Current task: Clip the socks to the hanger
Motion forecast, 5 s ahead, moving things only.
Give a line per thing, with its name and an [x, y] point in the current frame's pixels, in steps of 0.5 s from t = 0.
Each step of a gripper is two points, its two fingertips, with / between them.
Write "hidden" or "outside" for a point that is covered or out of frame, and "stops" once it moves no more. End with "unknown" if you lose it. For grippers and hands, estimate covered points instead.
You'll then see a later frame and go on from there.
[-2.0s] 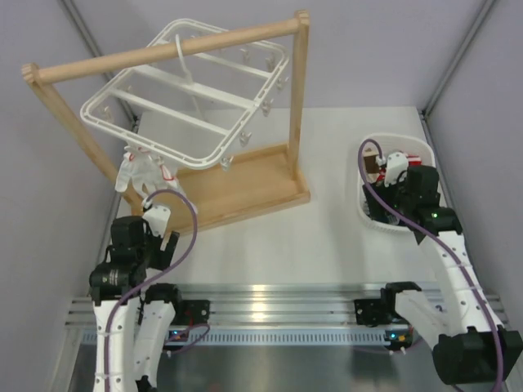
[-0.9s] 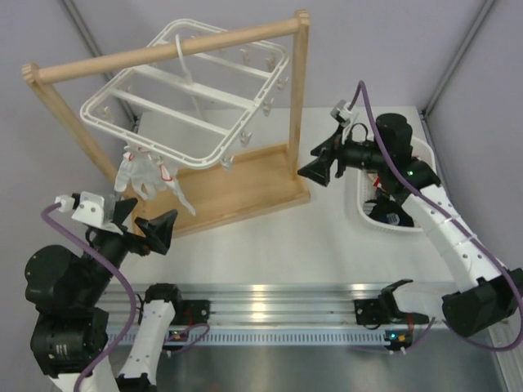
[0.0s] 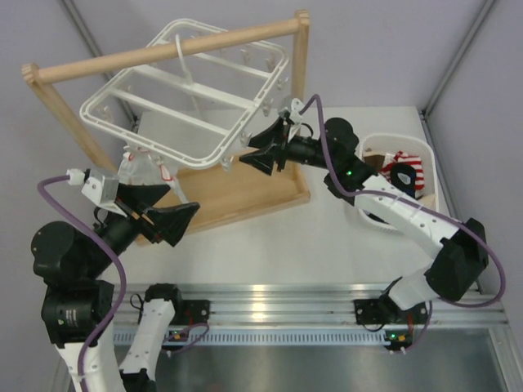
robot's left gripper: [170, 185]/[197, 201] [170, 185]/[197, 201] [171, 183]/[198, 199] [176, 185]/[201, 203] [166, 186]/[195, 201] [174, 190]/[200, 206] [153, 160]/[178, 161] [127, 150]/[154, 141] [121, 155]/[150, 146] [136, 172]/[165, 167] [151, 191]/[183, 211]
robot's right gripper: [239, 157]/[244, 143] [237, 156]/[243, 140] [240, 147]/[243, 140] [241, 154]/[247, 141] [242, 153]/[253, 137] [247, 163]/[255, 144] [259, 159]/[267, 139] [260, 161]/[268, 141] [258, 168]/[264, 146] [243, 161]/[247, 138] [229, 177]/[230, 154]

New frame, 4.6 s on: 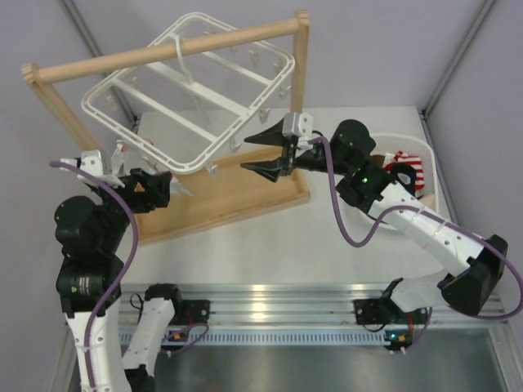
white plastic clip hanger: [191, 93] [189, 93] [188, 92] [189, 88] [190, 85] [194, 89] [197, 92] [185, 96] [170, 103] [170, 98] [170, 91]
white socks with red trim: [147, 169] [157, 173] [166, 177] [162, 177] [159, 176] [150, 168] [141, 161] [134, 172] [131, 191] [139, 193] [147, 194]
robot's left gripper: [139, 174]/[169, 171] [153, 192]/[184, 214] [150, 144]/[176, 172] [159, 128]/[183, 148] [140, 136]/[168, 151] [115, 128]/[148, 138] [96, 122]/[134, 128] [95, 119]/[135, 125] [118, 110]/[160, 128] [141, 137]/[174, 157] [144, 147]/[176, 167]
robot's right gripper: [240, 163]/[244, 141] [228, 176]/[230, 152] [245, 177]/[250, 152] [279, 112]/[291, 96] [270, 89]/[282, 80] [276, 78]/[292, 67] [291, 66]/[314, 52] [286, 80]/[296, 74] [280, 88]/[287, 84] [265, 129]/[273, 115] [234, 161]/[241, 138]

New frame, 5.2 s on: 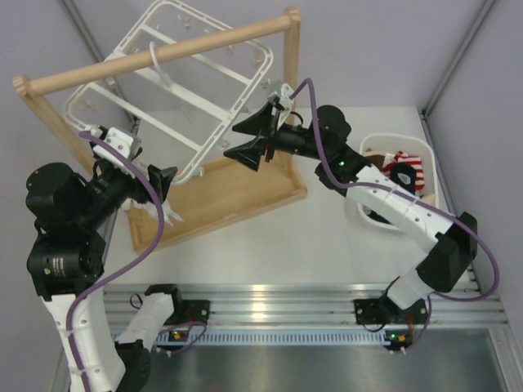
white plastic clip hanger: [170, 90] [169, 90] [169, 90] [171, 90] [171, 91] [165, 94] [160, 97] [167, 97] [170, 100] [174, 99] [178, 97]
white socks with red trim: [147, 196] [142, 195] [141, 188] [143, 187] [141, 187] [143, 185] [147, 183] [140, 184] [131, 182] [133, 185] [136, 188]
robot's left gripper: [143, 149]/[176, 167] [142, 151]/[175, 168] [143, 152]/[176, 168] [144, 157]/[177, 172] [143, 161]/[176, 173] [171, 181]/[193, 195] [179, 188]/[198, 200] [174, 201]/[196, 221] [180, 193]/[196, 204] [172, 176]/[188, 183] [177, 179]/[194, 185]
robot's right gripper: [223, 153]/[232, 129] [210, 162]/[217, 134] [210, 157]/[215, 136] [212, 161]/[217, 145] [218, 151]/[219, 147] [235, 146]/[237, 141] [233, 148]/[235, 143] [224, 159]/[225, 153] [213, 162]/[214, 156] [210, 163]/[211, 157] [206, 167]/[208, 161]

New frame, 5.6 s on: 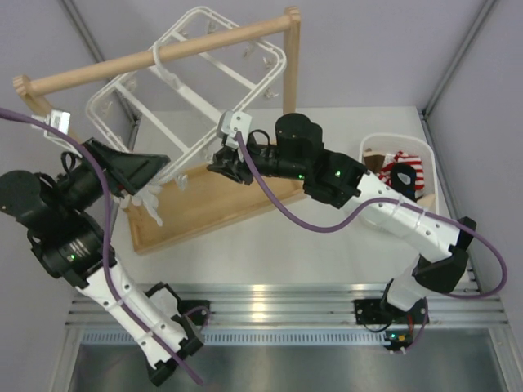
white plastic clip hanger: [182, 95] [180, 94] [177, 95] [175, 93] [174, 92] [175, 92] [173, 92] [172, 89] [189, 81] [181, 92] [182, 96]
white socks with red trim: [139, 193] [142, 177] [132, 169] [134, 178] [140, 184] [146, 182] [144, 183] [145, 180] [155, 164] [142, 183] hidden
robot's left gripper: [158, 156]/[166, 155] [75, 111]/[105, 107] [34, 102]/[59, 91] [116, 45]/[115, 41] [249, 90]/[240, 96] [207, 51]/[228, 55] [172, 97]/[195, 99] [212, 153]/[222, 159] [202, 149]/[216, 152] [191, 146]/[206, 155] [191, 156]/[204, 166]
robot's right gripper: [207, 166]/[209, 161] [209, 166]/[211, 161] [210, 166]/[211, 160] [210, 161]/[211, 155] [211, 160]/[213, 155] [212, 158]/[215, 153] [215, 156]/[218, 151] [220, 154]/[224, 149] [218, 157]/[221, 152] [208, 163]/[210, 157] [192, 164]/[194, 158]

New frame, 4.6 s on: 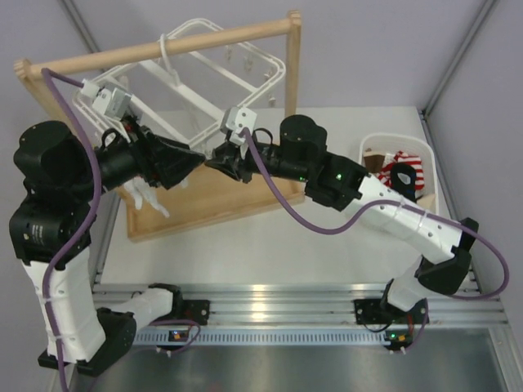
white plastic clip hanger: [180, 93] [183, 95] [190, 90] [190, 88] [195, 84] [197, 83] [199, 82] [195, 83] [201, 81] stops
white socks with red trim: [141, 186] hidden hidden [137, 176] hidden hidden [145, 168] [139, 164] hidden hidden [141, 162]
robot's left gripper: [189, 146]/[204, 155] [190, 158]/[204, 166] [178, 158]/[195, 161] [178, 156]/[193, 157] [183, 155]/[195, 155] [185, 156]/[196, 156] [184, 154]/[195, 154] [186, 152]/[188, 152] stops
robot's right gripper: [205, 163]/[207, 157] [192, 164]/[194, 158] [187, 166]/[189, 160] [187, 166]/[189, 160] [188, 166]/[191, 160] [190, 166]/[193, 161] [189, 166]/[191, 160] [187, 172]/[193, 155] [217, 184]/[230, 150] [324, 172]/[346, 155] [388, 163]/[396, 161]

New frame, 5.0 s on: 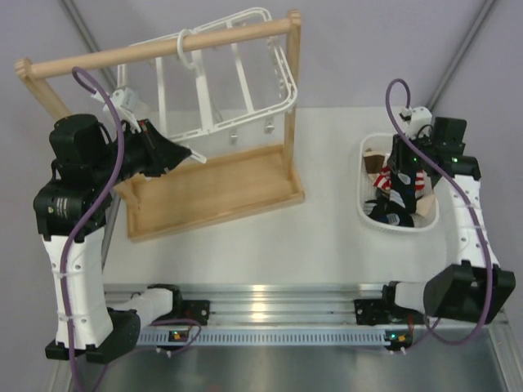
black sock with blue and grey patches: [400, 188] [400, 188] [400, 188] [400, 188] [402, 186] [400, 170] [397, 153] [404, 151] [411, 149] [403, 178] [394, 205]
robot's right gripper: [388, 162]/[396, 160] [380, 157]/[387, 156] [397, 175]/[410, 169] [391, 173]/[402, 170] [395, 175]/[396, 174] [398, 136]/[399, 136] [417, 112]/[418, 112] [404, 142]/[405, 142] [427, 121]/[428, 121] [424, 134]/[425, 134] [394, 139]/[415, 138]

